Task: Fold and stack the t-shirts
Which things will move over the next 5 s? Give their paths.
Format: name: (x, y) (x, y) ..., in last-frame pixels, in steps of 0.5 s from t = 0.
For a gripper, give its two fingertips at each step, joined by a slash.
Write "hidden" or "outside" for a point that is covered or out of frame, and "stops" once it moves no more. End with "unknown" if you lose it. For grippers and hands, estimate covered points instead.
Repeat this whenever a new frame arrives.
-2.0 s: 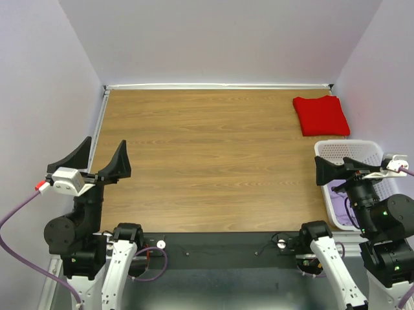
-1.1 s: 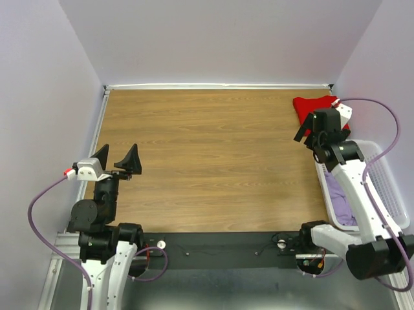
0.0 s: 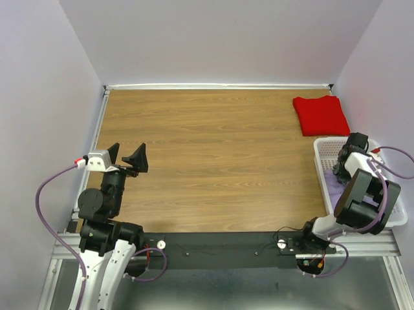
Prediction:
purple t-shirt: (349, 192) (342, 168) (289, 101) (214, 114) (235, 112) (204, 132) (200, 135) (197, 138) stops
robot's left gripper: (119, 142)/(143, 142) (122, 141)/(146, 142) (122, 141)/(146, 142) (121, 141)/(146, 142) (126, 141)/(149, 142) (137, 140)/(159, 142) (182, 156)/(200, 157) (188, 163)/(201, 158) (195, 158)/(208, 155) (195, 158)/(208, 156) (192, 165)/(192, 165)
robot's right gripper: (339, 180)/(340, 181) (351, 146)/(351, 146) (298, 79)/(299, 80) (218, 100)/(219, 100) (235, 92)/(236, 92) (181, 128)/(195, 126) (227, 125)/(243, 125) (233, 149)/(248, 148) (235, 156)/(250, 155) (235, 159)/(250, 158) (233, 156)/(247, 155)

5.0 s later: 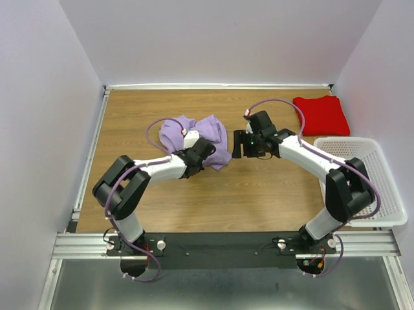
purple t-shirt: (195, 140) (193, 142) (192, 143) (194, 140) (196, 136) (196, 134) stops
robot's left gripper: (192, 165)/(192, 165) (170, 163)/(170, 163) (155, 159)/(155, 159) (142, 147)/(142, 147) (129, 133)/(129, 133) (125, 126)/(141, 120) (156, 167)/(171, 163) (162, 177)/(176, 173) (160, 176)/(174, 171) (167, 174)/(173, 172) (169, 176)/(169, 176)
robot's right gripper: (233, 156)/(247, 155) (221, 148)/(233, 148) (225, 146)/(225, 146) (282, 130)/(282, 130) (291, 125)/(291, 125) (281, 125)/(291, 128) (247, 145)/(257, 146) (247, 152)/(260, 152) (249, 155)/(261, 155) (249, 155)/(262, 155) (254, 153)/(267, 154)

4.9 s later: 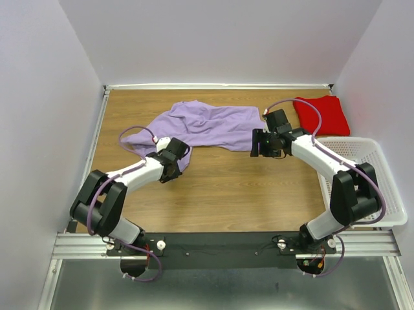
purple t-shirt: (195, 130) (196, 133) (198, 136) (198, 136) (199, 136) (200, 136) (201, 136) (201, 136) (199, 133) (197, 102) (192, 92)
robot's left gripper: (171, 176)/(171, 176) (158, 166)/(158, 166) (149, 165)/(149, 165) (145, 162)/(145, 162) (144, 163)/(144, 163) (144, 165)/(144, 165) (144, 166)/(144, 166) (143, 166)/(143, 166) (142, 164)/(142, 164) (105, 74)/(105, 74) (8, 40)/(8, 40)
robot's right gripper: (252, 154)/(265, 155) (266, 146)/(279, 149) (267, 146)/(278, 149) (268, 145)/(279, 148) (269, 145)/(280, 148) (273, 143)/(283, 147) (274, 142)/(284, 146) (276, 145)/(282, 148) (279, 146)/(279, 146) (294, 82)/(294, 82) (355, 54)/(355, 54)

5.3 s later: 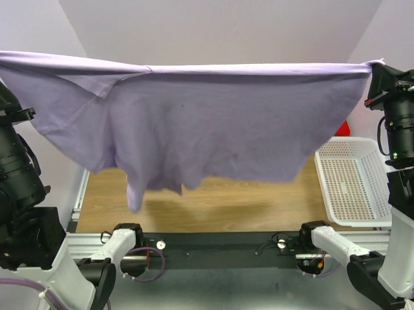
purple t-shirt: (186, 121) (203, 156) (213, 170) (214, 161) (214, 162) (214, 164) (214, 167) (215, 170) stops
robot's left gripper: outside (127, 68)/(127, 68) (158, 94)/(158, 94) (161, 89)/(161, 89) (158, 97)/(158, 97) (156, 108)/(156, 108) (155, 121)/(155, 121) (158, 143)/(158, 143) (159, 156)/(159, 156) stops
robot's right gripper: (377, 62)/(377, 62) (296, 111)/(296, 111) (282, 120)/(282, 120) (280, 107)/(280, 107) (283, 110)/(283, 110) (286, 113)/(286, 113) (288, 116)/(288, 116) (288, 128)/(288, 128) (289, 140)/(290, 140) (280, 130)/(291, 132) (232, 140)/(242, 138)

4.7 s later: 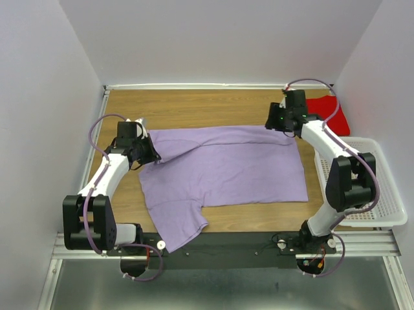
robot's left gripper: (160, 157)/(160, 157) (160, 148)/(160, 148) (159, 124)/(159, 124) (160, 127)/(160, 127) (160, 127)/(160, 127) (160, 128)/(160, 128) (160, 128)/(160, 128) (159, 126)/(159, 126) (156, 137)/(156, 137) (158, 159)/(158, 159) (160, 167)/(160, 167)
robot's right gripper: (266, 126)/(277, 127) (223, 147)/(232, 143) (197, 148)/(203, 143) (180, 155)/(184, 150) (180, 154)/(183, 150) (179, 150)/(182, 147) (180, 150)/(181, 149) (182, 147)/(182, 147) (186, 150)/(186, 150) (192, 157)/(192, 157) (196, 161)/(196, 161)

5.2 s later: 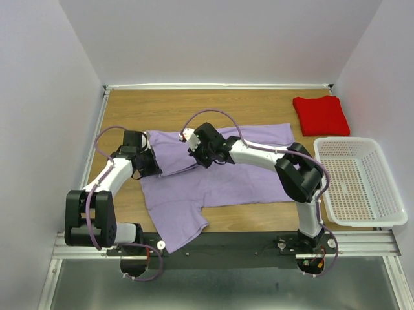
purple t-shirt: (215, 172) (215, 173) (215, 173) (215, 171) (216, 165) (216, 165) (214, 161) (212, 156) stops
robot's left gripper: (161, 171)/(161, 171) (148, 157)/(158, 153) (148, 139)/(152, 137) (138, 136)/(140, 135) (134, 132)/(142, 127) (155, 134)/(158, 133) (150, 129)/(152, 128) (144, 123)/(154, 119) (124, 131)/(144, 124) (130, 173)/(146, 165) (143, 137)/(157, 132)
robot's right gripper: (198, 163)/(198, 163) (206, 155)/(212, 149) (260, 127)/(268, 127) (272, 129)/(280, 131) (272, 124)/(280, 127) (277, 128)/(284, 131) (285, 129)/(291, 131) (283, 123)/(292, 125) (278, 125)/(290, 127) (276, 157)/(287, 160) (266, 144)/(276, 146)

